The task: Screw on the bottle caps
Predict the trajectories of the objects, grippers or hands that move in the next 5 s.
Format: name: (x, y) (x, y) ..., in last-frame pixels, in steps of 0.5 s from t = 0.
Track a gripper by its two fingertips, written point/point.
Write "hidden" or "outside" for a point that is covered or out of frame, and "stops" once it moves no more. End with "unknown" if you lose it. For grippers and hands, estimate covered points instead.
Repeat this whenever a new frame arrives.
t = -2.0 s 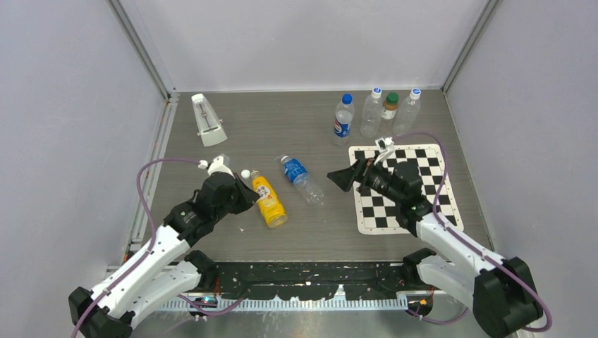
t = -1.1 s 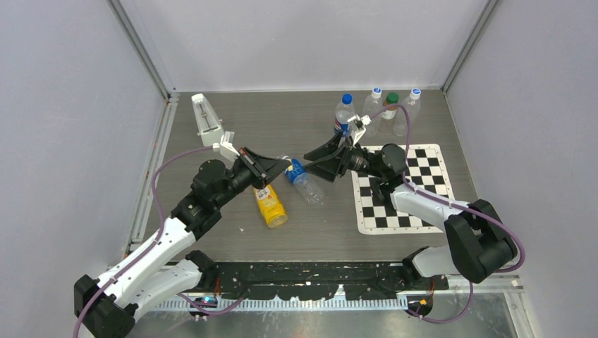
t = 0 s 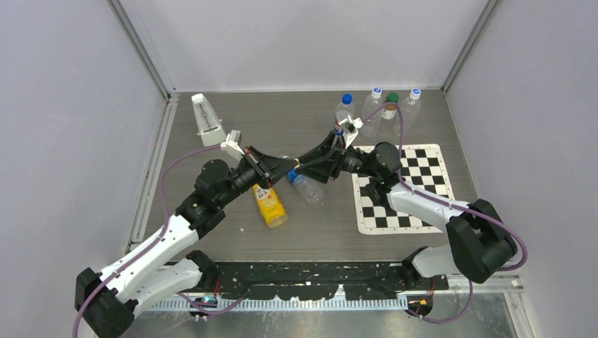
orange juice bottle: (268, 200) (268, 200) (268, 200) (268, 200) (268, 200) (268, 200) (268, 200) (268, 200) (268, 200) (270, 196) (273, 184)
yellow bottle cap: (297, 166) (297, 165) (300, 173) hidden hidden hidden (335, 218) stops
robot's left gripper: (296, 162)/(296, 161) (294, 163)/(295, 161) (247, 174)/(267, 162) (222, 198)/(247, 186) (223, 203)/(250, 192) (226, 204)/(253, 193) (238, 202)/(264, 192) (248, 201)/(273, 190) (257, 201)/(272, 193) (256, 188)/(267, 185) (254, 169)/(265, 174)
robot's right gripper: (296, 169)/(297, 159) (296, 167)/(296, 161) (306, 180)/(309, 174) (334, 204)/(340, 200) (334, 216)/(342, 213) (329, 220)/(342, 214) (328, 207)/(351, 201) (335, 200)/(361, 195) (335, 202)/(362, 198) (334, 201)/(361, 197) (324, 194)/(350, 188)

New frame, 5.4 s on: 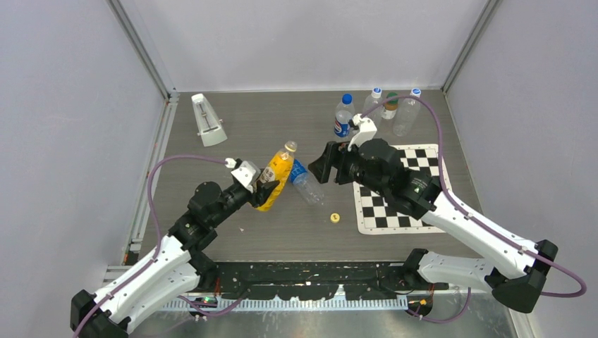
orange juice bottle: (276, 176) (282, 182) (283, 187) (283, 193) (282, 195) (277, 194) (272, 193) (262, 196) (257, 196) stops
robot's left gripper: (268, 170)/(277, 179) (279, 173)/(287, 184) (274, 165)/(292, 190) (274, 169)/(293, 190) (277, 180)/(293, 198) (289, 181)/(298, 192) (274, 178)/(284, 192) (264, 179)/(274, 194) (258, 180)/(268, 194) stops
robot's right gripper: (310, 166)/(333, 162) (295, 151)/(308, 151) (291, 155)/(299, 155) (289, 160)/(297, 158) (287, 161)/(295, 159) (286, 161)/(294, 159) (300, 158)/(321, 153) (325, 178)/(351, 173) (332, 211)/(350, 206) (332, 214)/(342, 212) (332, 215)/(342, 214)

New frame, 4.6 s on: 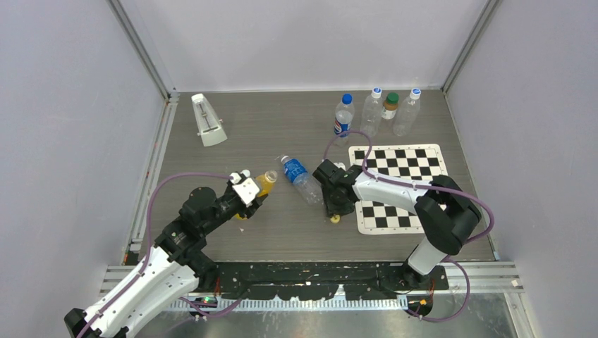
orange juice bottle: (255, 195) (256, 196) (259, 199) (263, 203) (265, 209) (265, 213) (266, 217) (267, 223) (268, 229) (270, 231) (271, 233)
yellow bottle cap: (335, 218) (336, 218) (332, 208) (322, 196) (307, 190) (296, 193) (292, 198) (291, 202) (291, 206) (295, 208) (297, 209)
robot's left gripper: (256, 179)/(267, 193) (257, 180)/(268, 194) (260, 182)/(270, 197) (267, 188)/(275, 203) (271, 194)/(278, 210) (274, 198)/(280, 214) (275, 200)/(281, 216) (276, 208)/(280, 224) (279, 215)/(282, 230) (283, 220)/(284, 236) (285, 222)/(286, 237)
robot's right gripper: (332, 215)/(342, 213) (333, 216)/(343, 215) (335, 212)/(344, 210) (317, 188)/(325, 185) (304, 186)/(309, 180) (293, 192)/(297, 187) (288, 196)/(292, 190) (290, 203)/(293, 196) (292, 207)/(294, 200) (297, 212)/(296, 204) (298, 212)/(297, 204)

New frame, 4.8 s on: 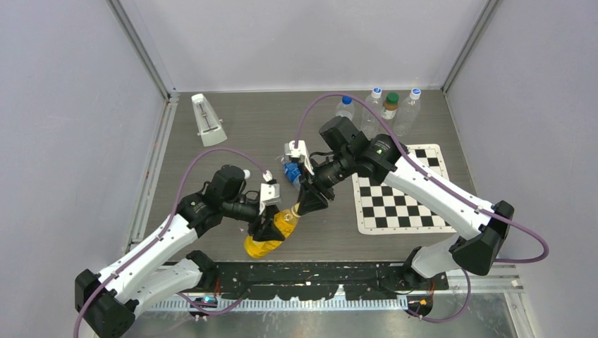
orange juice bottle: (271, 233) (271, 233) (269, 231) (267, 226) (265, 213) (260, 200) (256, 194) stops
yellow bottle cap: (297, 209) (297, 209) (293, 207) (291, 204) (291, 196) (318, 199) (329, 214) (327, 229) stops
robot's left gripper: (285, 222)/(286, 237) (286, 222)/(286, 237) (284, 219)/(284, 234) (280, 211)/(283, 228) (277, 195)/(282, 211) (266, 179)/(274, 193) (259, 177)/(269, 191) stops
robot's right gripper: (298, 213)/(297, 204) (298, 212)/(297, 204) (294, 210)/(293, 202) (290, 205)/(291, 198) (289, 192)/(292, 187) (320, 186)/(326, 182) (323, 220)/(330, 215) (323, 229)/(330, 224) (320, 231)/(336, 219) (321, 232)/(333, 224) (322, 231)/(330, 225)

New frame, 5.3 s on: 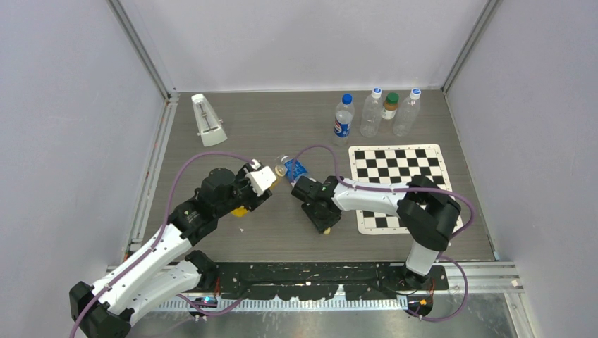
orange juice bottle: (256, 193) (263, 201) (270, 209) (271, 212) (271, 215) (270, 221) (270, 224) (268, 221) (265, 216) (265, 208) (268, 200)
yellow bottle cap: (326, 230) (319, 213) (311, 193) (304, 193) (301, 197) (301, 199) (302, 199) (300, 197) (298, 194) (296, 188) (300, 186)
robot's left gripper: (259, 176)/(268, 190) (268, 182)/(276, 198) (280, 195)/(284, 212) (282, 199)/(285, 216) (283, 201)/(286, 218) (284, 207)/(286, 224) (285, 214)/(287, 229) (283, 212)/(285, 227) (279, 203)/(282, 218) (276, 193)/(282, 209) (276, 184)/(282, 200)
robot's right gripper: (323, 230)/(330, 225) (318, 212)/(324, 207) (311, 195)/(315, 188) (302, 198)/(305, 191) (302, 200)/(304, 192) (303, 202)/(304, 194) (303, 204)/(303, 196) (303, 203)/(303, 196) (299, 197)/(300, 190) (296, 190)/(299, 184) (297, 185)/(303, 182)

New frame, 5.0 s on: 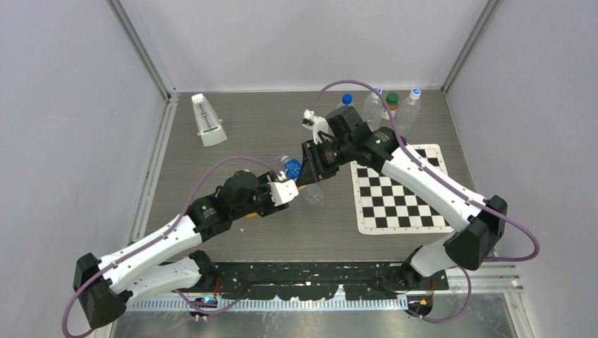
orange juice bottle: (268, 199) (267, 191) (267, 194) (267, 198) (267, 207) (267, 216) (265, 224) stops
yellow bottle cap: (300, 186) (305, 183) (323, 203) (345, 226) (358, 247) (365, 249) (368, 249) (369, 252) stops
robot's left gripper: (276, 183)/(283, 199) (277, 174)/(283, 189) (274, 175)/(280, 189) (278, 178)/(287, 192) (273, 188)/(283, 201) (274, 200)/(285, 210) (261, 211)/(275, 217) (260, 213)/(274, 218) (256, 210)/(279, 216) (254, 202)/(280, 208) (255, 193)/(282, 198)
robot's right gripper: (297, 184)/(303, 182) (300, 180)/(308, 182) (301, 178)/(309, 182) (305, 152)/(323, 161) (328, 165)/(351, 171) (354, 212)/(376, 217) (366, 234)/(384, 240) (366, 245)/(380, 250) (362, 246)/(368, 248) (362, 242)/(384, 247) (360, 254)/(379, 258)

